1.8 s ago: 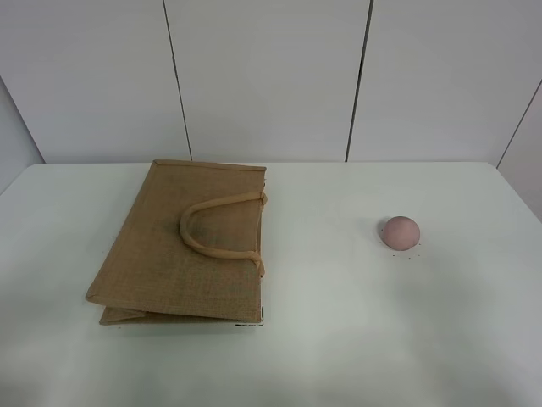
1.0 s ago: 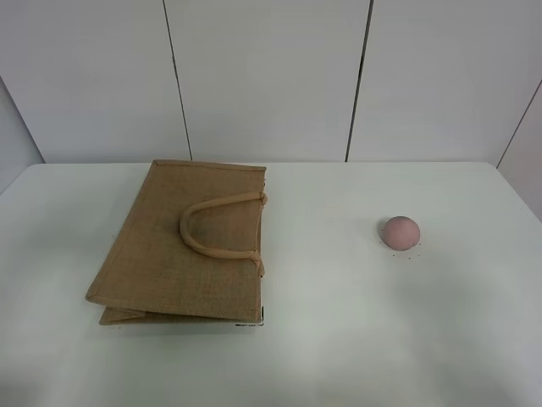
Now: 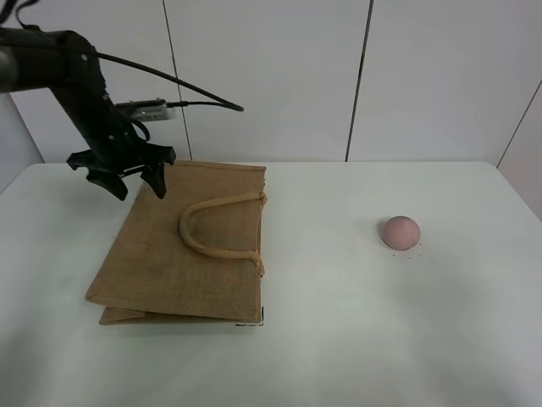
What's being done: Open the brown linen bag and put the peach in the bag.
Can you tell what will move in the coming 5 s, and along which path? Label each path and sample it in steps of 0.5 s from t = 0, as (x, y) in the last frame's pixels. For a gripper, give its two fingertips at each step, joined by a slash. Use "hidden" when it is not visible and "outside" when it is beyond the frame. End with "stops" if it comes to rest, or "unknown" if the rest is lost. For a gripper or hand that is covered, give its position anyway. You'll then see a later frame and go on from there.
brown linen bag: (188, 246) (188, 246) (189, 248) (185, 249) (181, 248) (184, 236) (200, 222) stops
left gripper: (123, 200)/(161, 198) (159, 209)/(194, 210) (172, 228)/(205, 230) (177, 237)/(199, 240) (168, 200)/(175, 202) (161, 102)/(169, 105) (162, 63)/(171, 66) (163, 58)/(172, 61) stops
right gripper: outside outside outside outside outside outside outside (422, 219)/(481, 215) (403, 228)/(457, 224) (381, 238)/(431, 234) (391, 235)/(407, 228)

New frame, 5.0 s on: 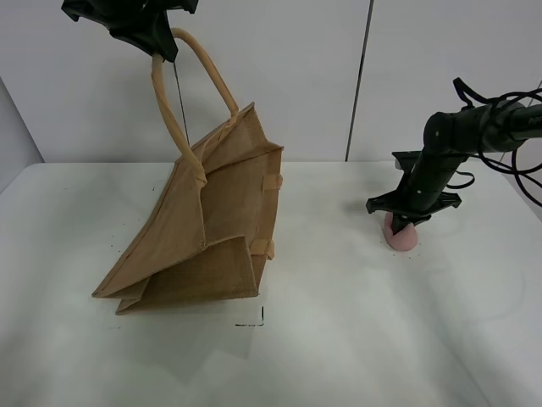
brown linen bag: (203, 220) (206, 217) (207, 215) (207, 215) (210, 218) (226, 228) (231, 230) stops
pink peach: (401, 231) (346, 173) (289, 147) (229, 189) (205, 209) hidden hidden hidden hidden hidden hidden
left gripper: (163, 58)/(172, 61) (161, 51)/(170, 54) (159, 47)/(169, 50) stops
right gripper: (394, 234)/(404, 227) (339, 177)/(350, 171) (281, 154)/(291, 147) (216, 203)/(225, 194) (206, 221)/(211, 209) (224, 209)/(251, 191) (238, 207)/(279, 183) (277, 195)/(321, 175) (353, 174)/(399, 165) (389, 182)/(438, 180) outside

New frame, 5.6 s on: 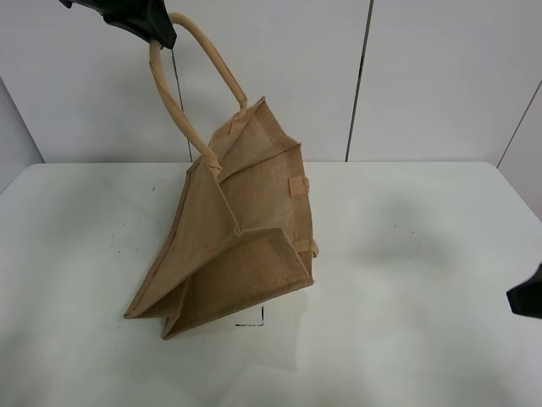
brown linen bag: (231, 226) (231, 226) (232, 227) (234, 231) (237, 237) (244, 252) stops
left gripper: (162, 46)/(170, 48) (162, 46)/(170, 48) (162, 50)/(171, 52) (164, 66)/(172, 69) (174, 102)/(182, 105) (201, 180)/(215, 182) (171, 180)/(210, 179) (100, 180)/(142, 182) (47, 190)/(93, 196) (5, 205)/(55, 216) outside

